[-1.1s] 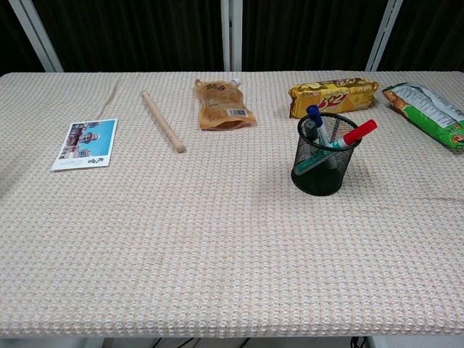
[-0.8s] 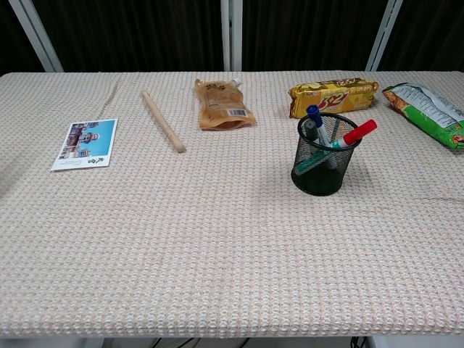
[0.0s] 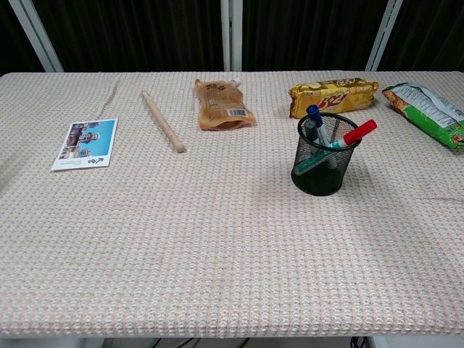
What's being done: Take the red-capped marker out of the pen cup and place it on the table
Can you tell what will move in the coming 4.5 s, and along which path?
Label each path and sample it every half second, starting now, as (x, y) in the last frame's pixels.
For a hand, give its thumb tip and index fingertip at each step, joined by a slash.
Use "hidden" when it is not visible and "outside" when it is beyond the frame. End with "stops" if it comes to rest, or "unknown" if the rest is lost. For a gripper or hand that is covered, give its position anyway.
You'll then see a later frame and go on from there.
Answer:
red-capped marker: (336, 147) (336, 147) (336, 147) (336, 147) (337, 144) (347, 116) (425, 30) (441, 108) (428, 158) (422, 183)
blue-capped marker: (323, 137) (323, 137) (323, 137) (322, 136) (319, 133) (325, 127) (319, 134) stops
black-capped marker: (314, 142) (314, 142) (314, 142) (313, 141) (311, 137) (313, 125) (311, 137) (318, 144) stops
five-fingered robot hand: outside (399, 138)/(372, 81) (370, 136)/(357, 107) (368, 135)/(359, 117) (368, 133)/(363, 120) (373, 108)/(369, 94) outside outside (448, 185)/(419, 84) outside

